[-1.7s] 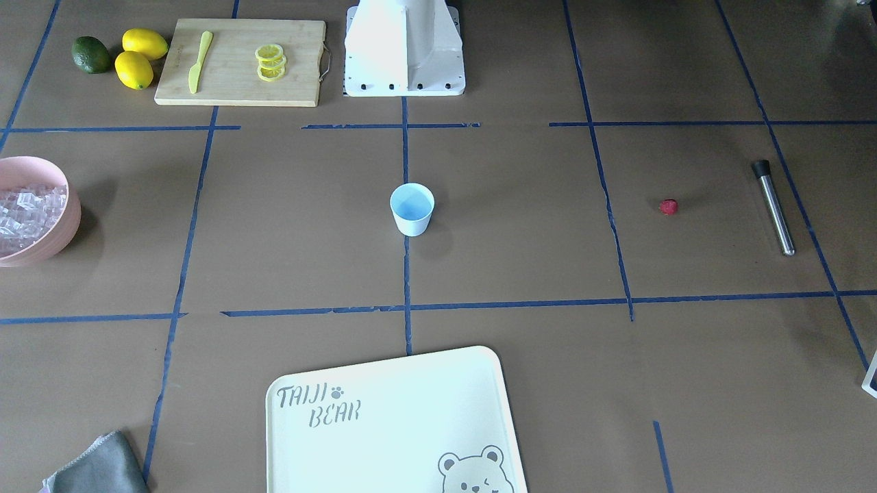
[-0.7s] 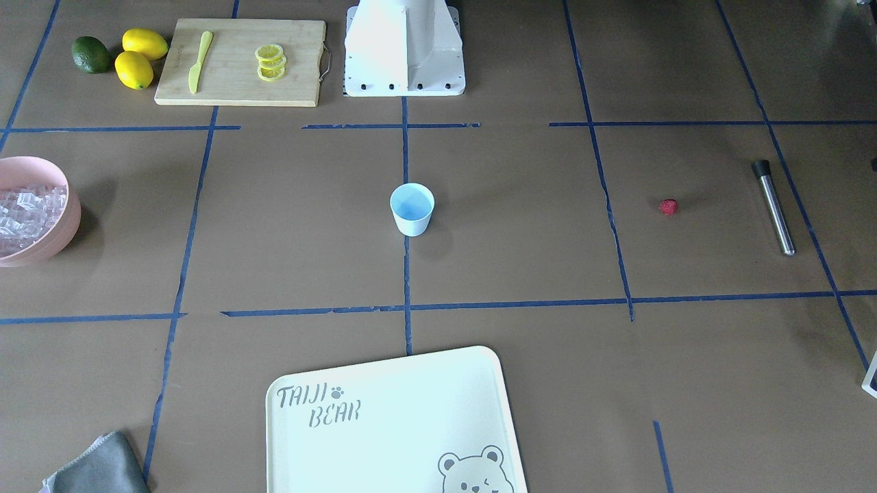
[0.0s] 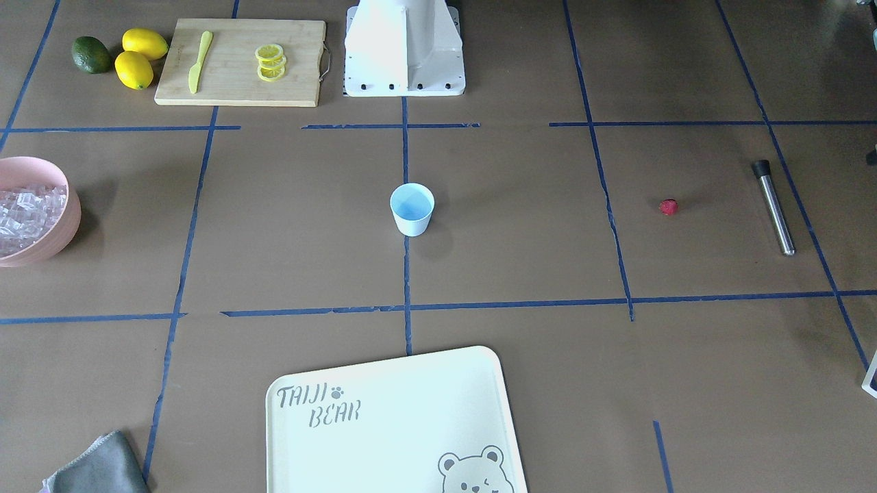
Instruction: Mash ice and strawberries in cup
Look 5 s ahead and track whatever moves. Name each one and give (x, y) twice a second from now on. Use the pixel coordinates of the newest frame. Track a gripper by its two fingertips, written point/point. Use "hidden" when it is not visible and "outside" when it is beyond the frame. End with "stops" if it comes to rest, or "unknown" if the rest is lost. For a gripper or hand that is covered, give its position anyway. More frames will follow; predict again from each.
clear ice cube: (29, 201) (29, 201) (29, 201) (28, 201) (28, 201) (29, 196) (50, 176) (163, 170) (277, 163) (386, 158) (400, 170)
robot's right gripper: outside (14, 195)/outside (41, 199)/(1, 187) (49, 199)/(11, 188) (50, 200)/(20, 191) (43, 197)/(32, 193) (59, 168)/(48, 166) (175, 150)/(165, 149) (330, 145)/(320, 143) (413, 156)/(402, 153) (429, 169)/(419, 165)

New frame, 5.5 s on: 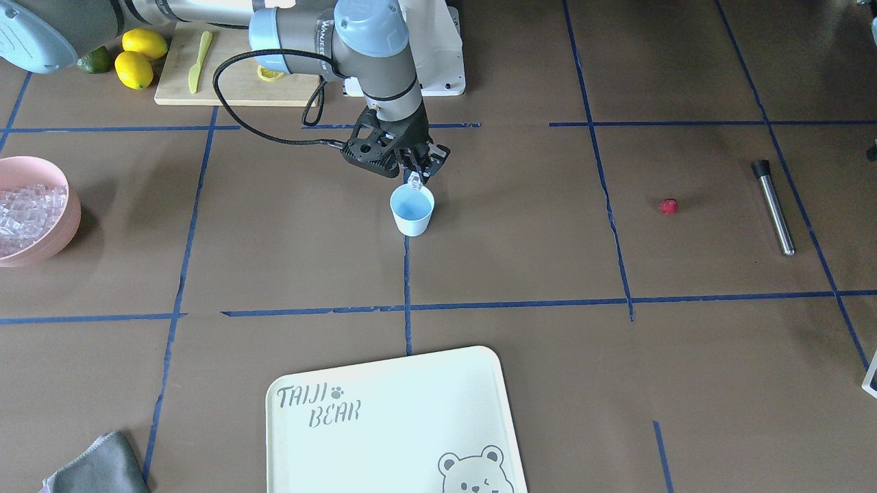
clear ice cube: (414, 181) (411, 200) (408, 214) stops
clear ice cube: (6, 219) (6, 219) (6, 219) (6, 219) (6, 219) (6, 219) (6, 219) (6, 219) (6, 219) (10, 218) (110, 198)
robot's left gripper: outside/(866, 159) outside/(866, 158) outside/(863, 150) outside/(862, 148) outside/(861, 146) stops
robot's right gripper: (426, 177)/(415, 173) (425, 180)/(412, 175) (420, 181)/(399, 173) (285, 165)/(259, 160) (107, 157)/(74, 156) (56, 177)/(0, 179) (43, 198)/outside (34, 199)/outside (27, 203)/outside (13, 207)/outside (11, 191)/outside

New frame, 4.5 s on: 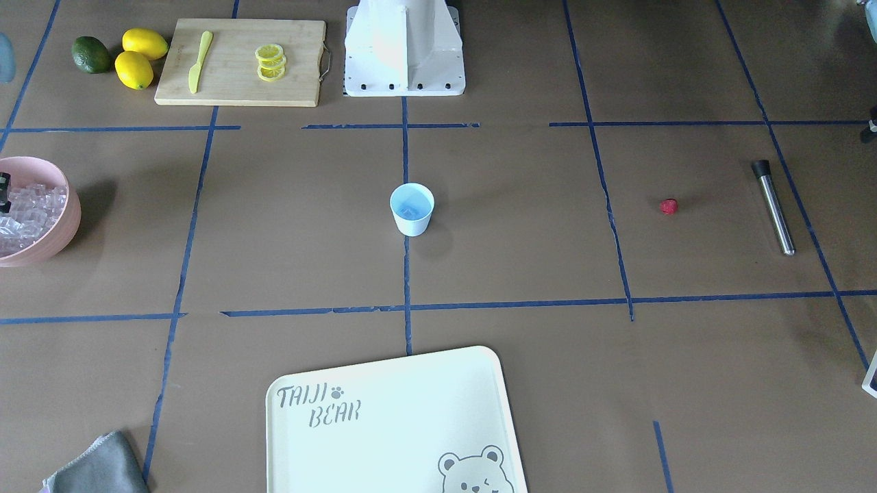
clear ice cube: (6, 219) (106, 199) (206, 178) (306, 158) (370, 176) (403, 194) (412, 210) stops
robot's right gripper: (14, 207)/outside (10, 193)/outside (97, 148)/(86, 148) (307, 148)/(297, 146) (404, 178)/(395, 175) (414, 191)/(404, 187) (416, 195)/(399, 188) (422, 195)/(389, 183) (325, 194)/(285, 178) (128, 195)/(85, 188) (32, 192)/outside

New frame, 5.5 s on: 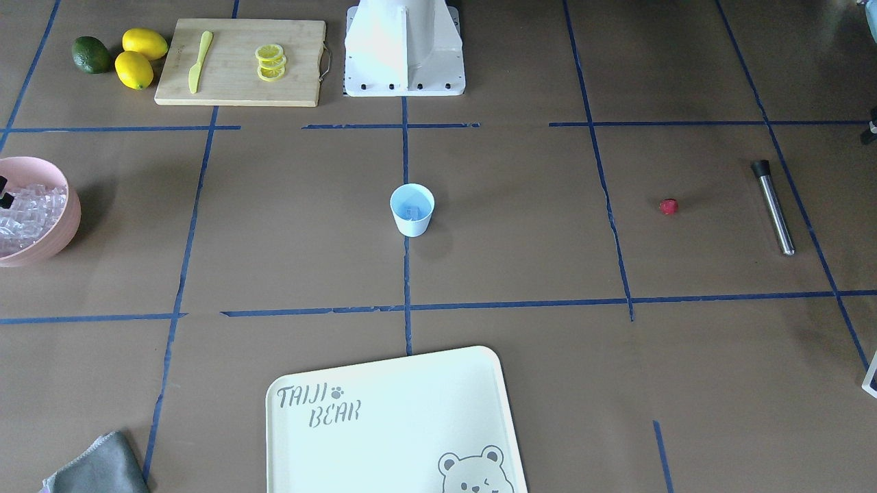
clear ice cube: (14, 227) (14, 227) (14, 227) (14, 227) (48, 209) (101, 180) (173, 154) (374, 147) (401, 165) (406, 180) (409, 194)
robot's right gripper: (12, 202)/outside (22, 212)/outside (38, 219)/outside (34, 223)/outside (25, 222)/(12, 221) (68, 183)/(57, 183) (251, 138)/(241, 137) (384, 144)/(374, 142) (416, 166)/(406, 164) (419, 185)/(410, 182) (421, 189)/(407, 184)

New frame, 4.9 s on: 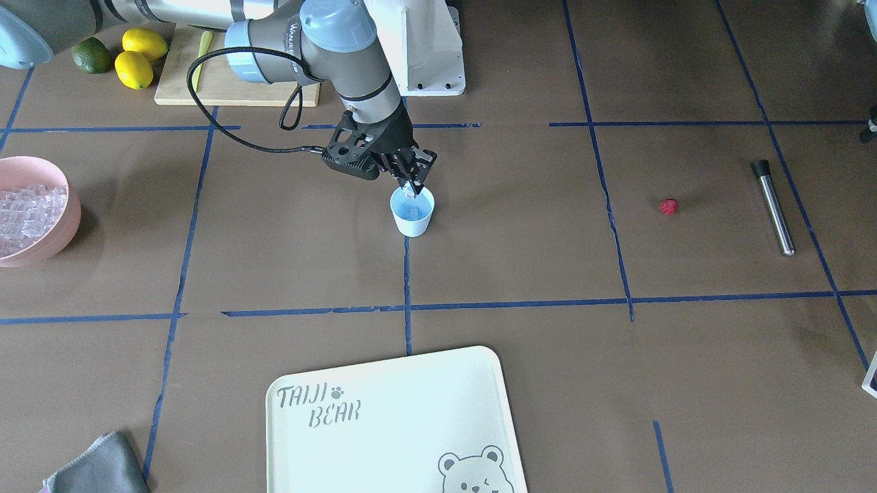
clear ice cube: (408, 192) (410, 202) (411, 211) stops
robot's left gripper: outside/(859, 141) outside/(859, 141) outside/(856, 146) (848, 170)/(799, 160) (756, 178)/(709, 170) (700, 189)/(654, 184) (694, 209)/(649, 207) (693, 212)/(649, 211) (692, 212)/(650, 211) (688, 211)/(650, 211) (671, 211)/(657, 211)
robot's right gripper: (420, 188)/(408, 185) (432, 188)/(399, 178) (379, 187)/(337, 172) (226, 186)/(184, 176) (103, 192)/(58, 187) (29, 193)/outside (22, 192)/outside stops

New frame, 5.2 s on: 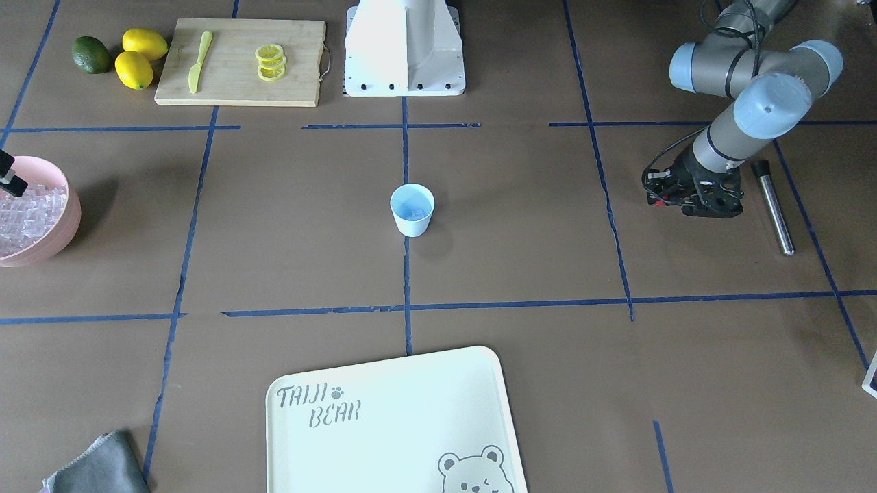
red strawberry: (660, 200) (573, 179) (501, 169) (460, 184) (419, 198) (411, 203) stops
robot's left gripper: (663, 204)/(648, 203) (607, 181)/(593, 179) (474, 177)/(458, 176) (420, 194)/(404, 195) (419, 194)/(402, 194) (433, 190)/(391, 191) (501, 195)/(457, 192) (640, 204)/(596, 197) (777, 209)/(728, 200) (833, 217)/(784, 212) (830, 220)/(785, 222)

